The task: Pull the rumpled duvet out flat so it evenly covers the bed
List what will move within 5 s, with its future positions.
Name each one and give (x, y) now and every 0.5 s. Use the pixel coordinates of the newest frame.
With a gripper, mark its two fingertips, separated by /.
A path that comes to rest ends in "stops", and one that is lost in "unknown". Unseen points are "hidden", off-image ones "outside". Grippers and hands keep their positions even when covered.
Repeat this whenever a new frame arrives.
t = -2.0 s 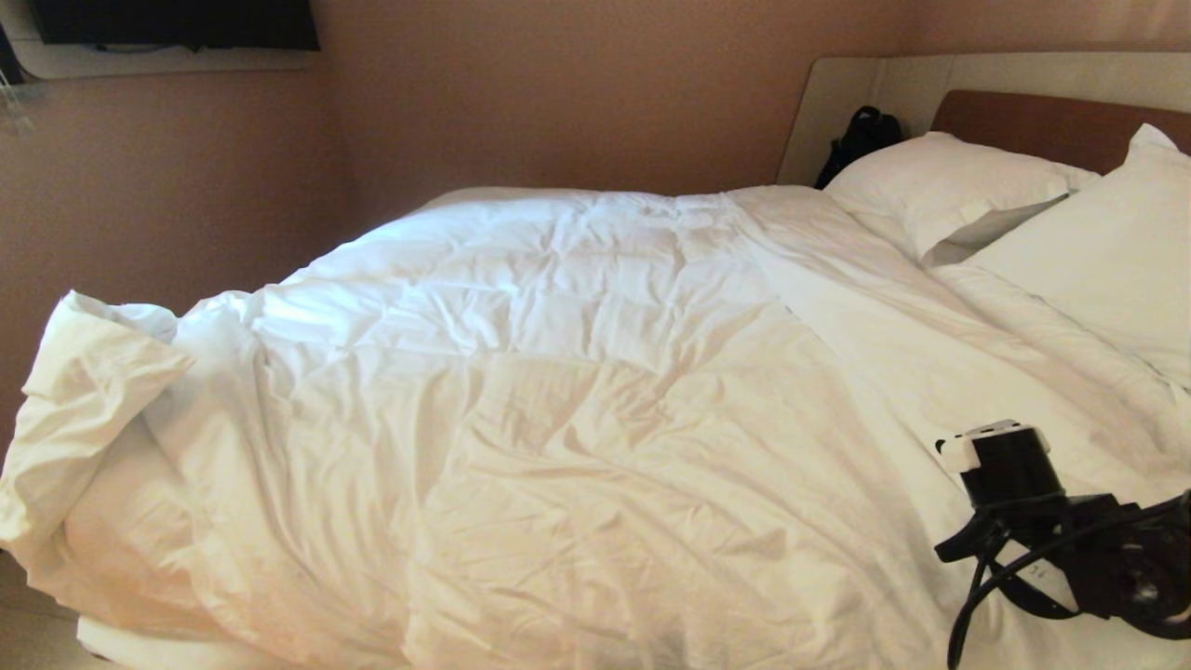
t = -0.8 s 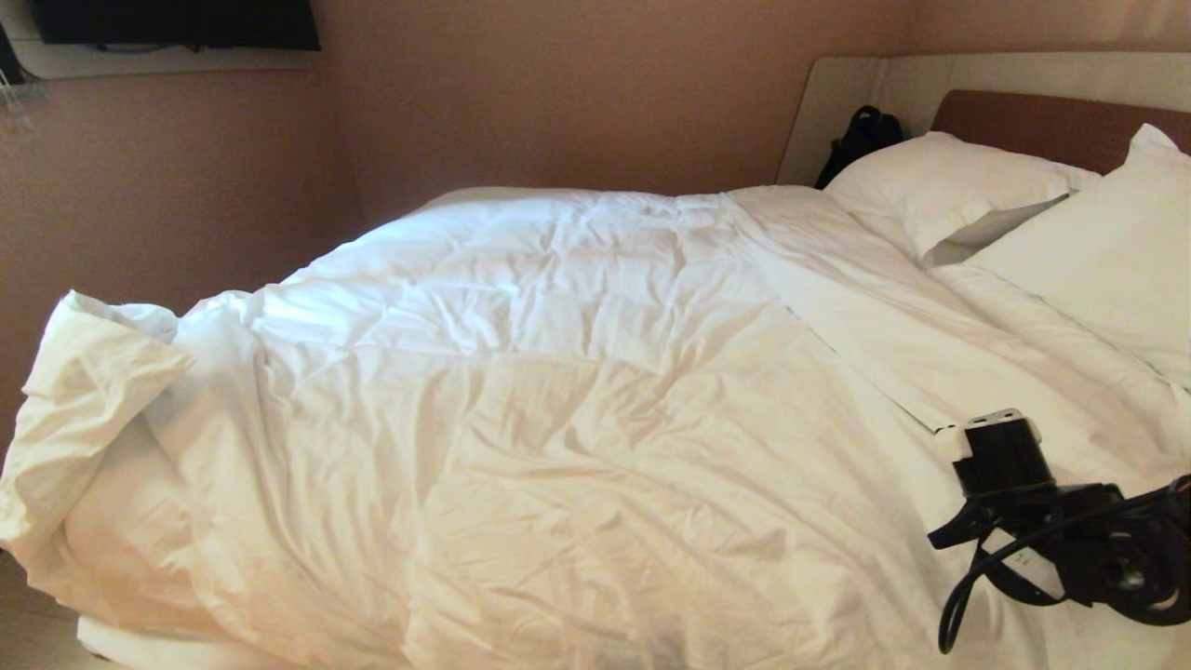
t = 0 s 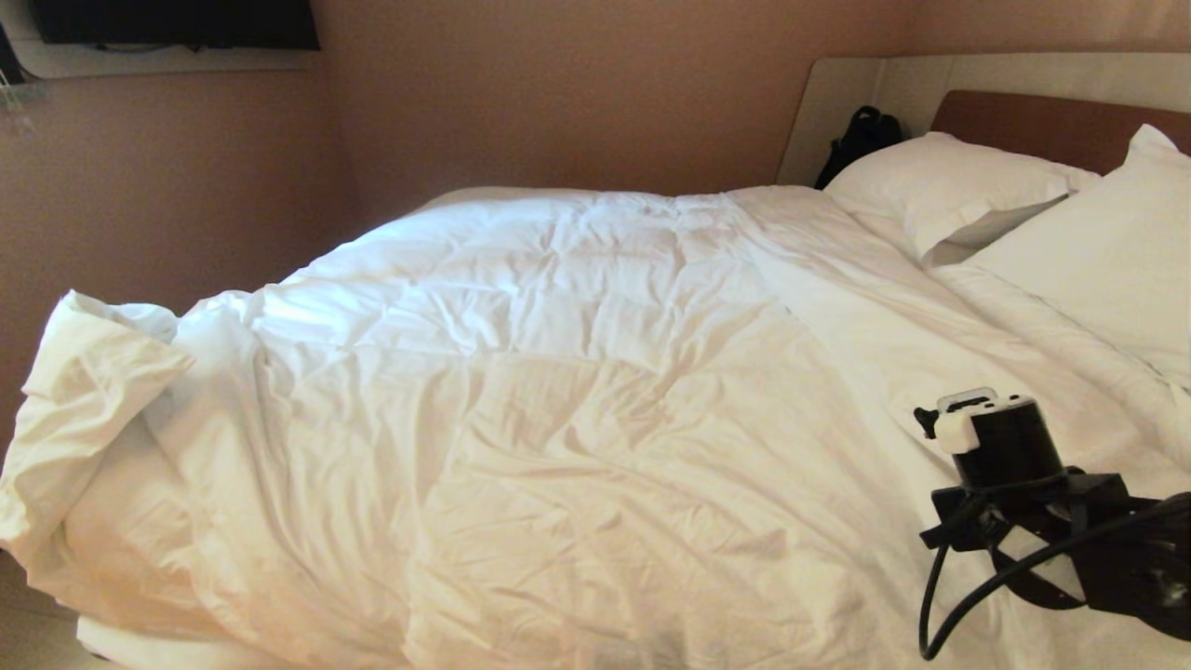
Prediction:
robot's right gripper: (988, 487)/(989, 487) (955, 523)/(956, 523) (967, 504)/(967, 504) (1044, 493)/(1045, 493) (1042, 512)/(1042, 512) (1045, 587)/(1046, 587) (1067, 639)/(1068, 639) (1035, 577)/(1035, 577) (1107, 525)/(1108, 525) outside outside

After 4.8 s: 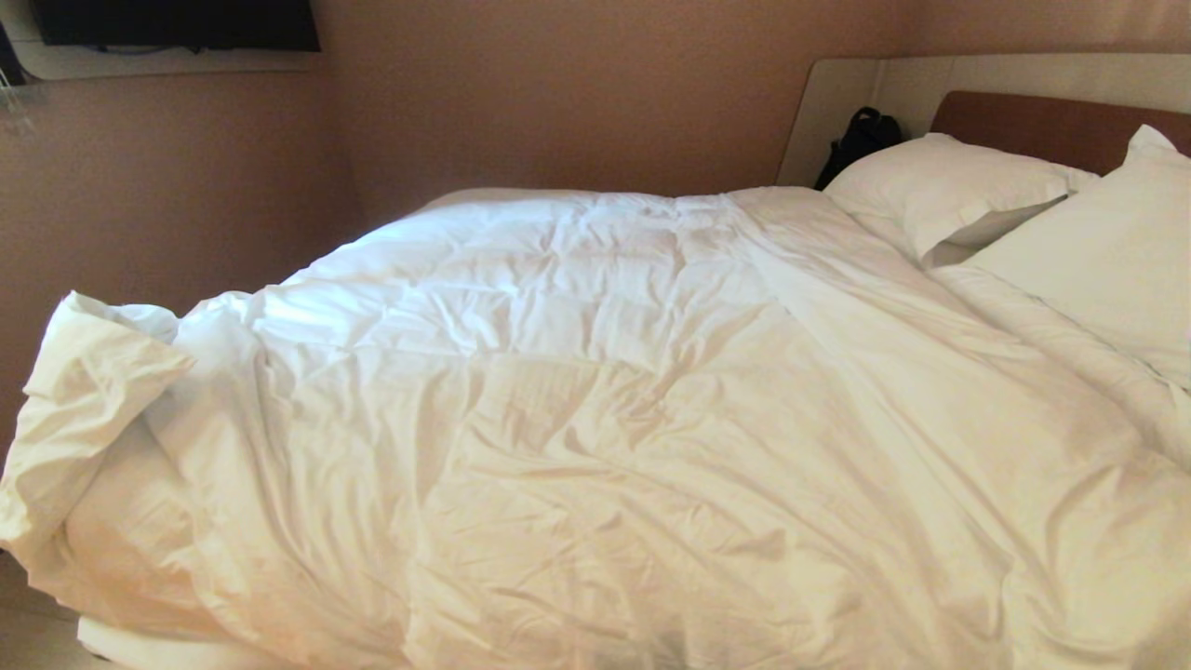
white duvet: (597, 441) (597, 441) (597, 441) (597, 441) (597, 441) (597, 441) (597, 441) (597, 441) (599, 441) (604, 441) (646, 440)

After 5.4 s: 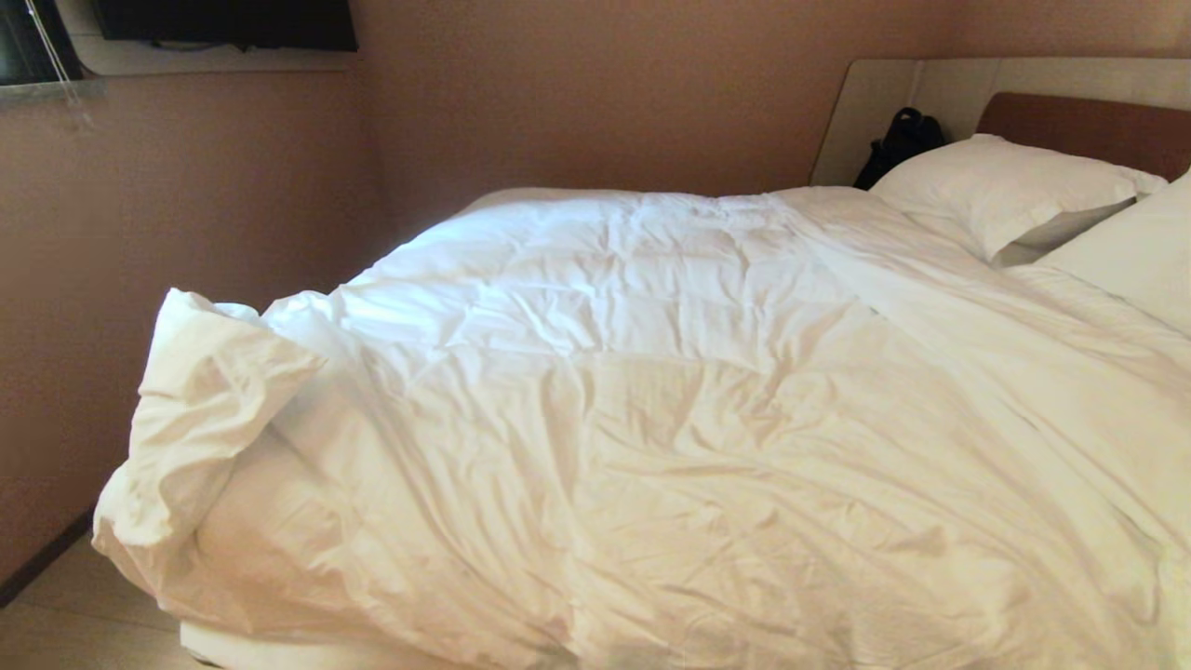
white duvet: (679, 439) (720, 436) (760, 433) (792, 431) (818, 430) (843, 428) stops
robot's left gripper: outside outside outside outside outside outside outside outside outside (225, 416)/(227, 416) (429, 362)/(430, 362)

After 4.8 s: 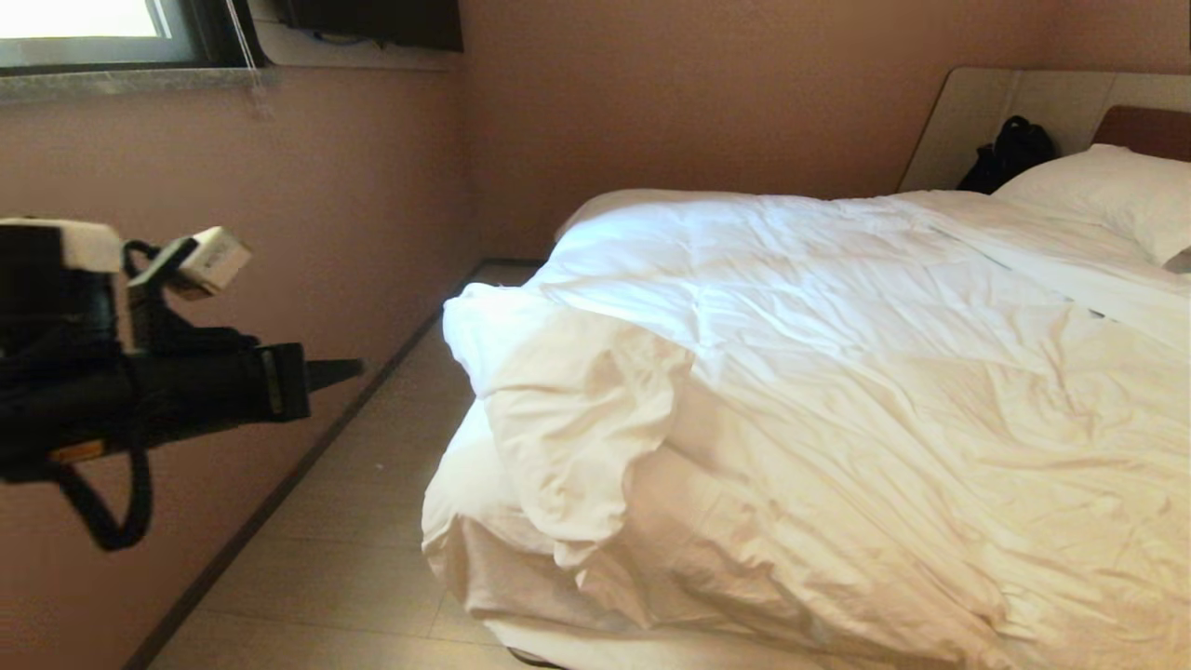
robot's left gripper: (363, 365)/(364, 365) (485, 375)/(486, 375) (524, 381)/(526, 381) (569, 380)/(571, 380) (624, 395)/(626, 396) (631, 402)/(653, 409) (633, 396)/(691, 417) (628, 396)/(694, 426) (606, 386)/(673, 418) (598, 390)/(658, 417) (614, 392)/(617, 393)

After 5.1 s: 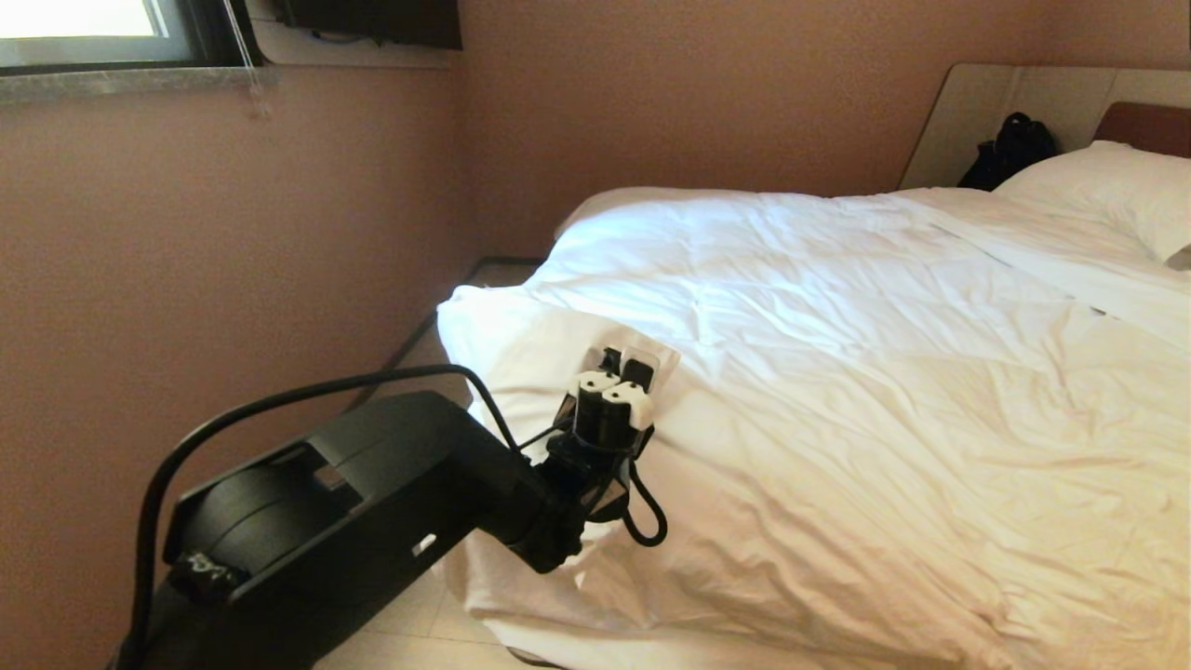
white duvet: (847, 428) (844, 428) (841, 428) (836, 429) (830, 430) (827, 430) (812, 437) stops
robot's left gripper: (607, 387)/(609, 388) (592, 344)/(594, 345) (556, 353)/(559, 354) (465, 384)/(467, 384) (449, 413)/(451, 413) (447, 402)/(450, 402) (399, 355)/(402, 355) (397, 425)/(400, 424) (399, 446)/(402, 446) (421, 402)/(423, 403) (436, 406)/(448, 411)

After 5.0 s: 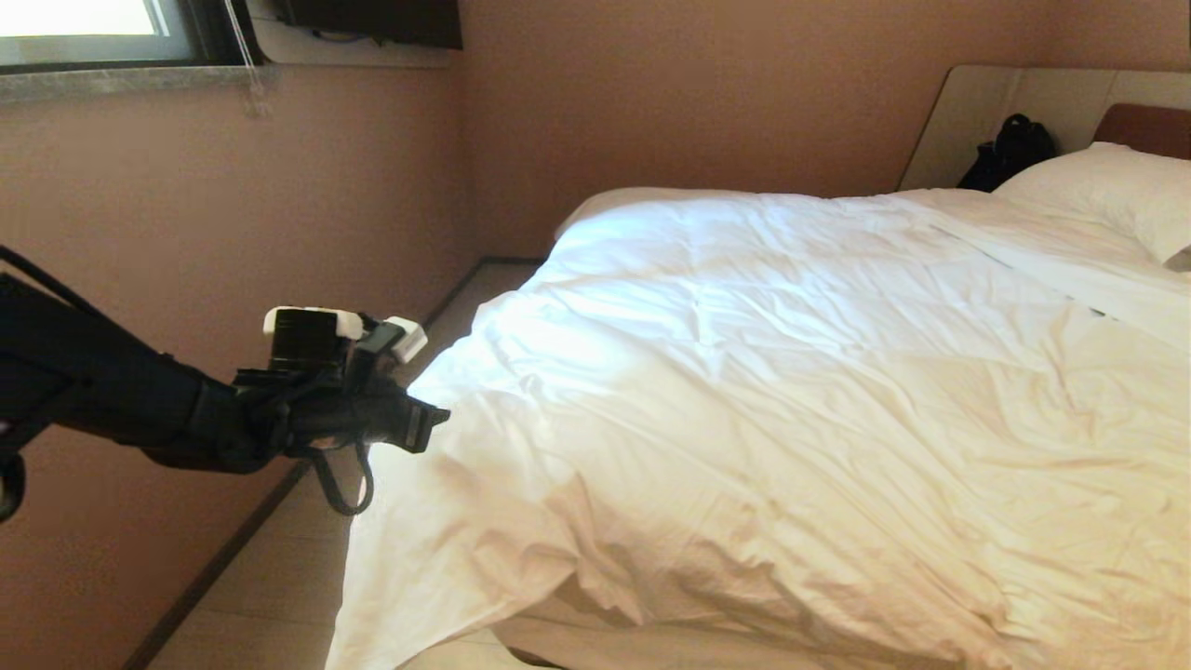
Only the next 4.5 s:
robot's left gripper: (436, 406)/(448, 411) (433, 420)/(474, 438) (439, 426)/(489, 450) (442, 449)/(493, 474) (444, 455)/(496, 480) (456, 463)/(486, 477) (467, 473)/(469, 474) (441, 489)/(443, 491) (392, 500)/(395, 501) (381, 523)/(384, 525)

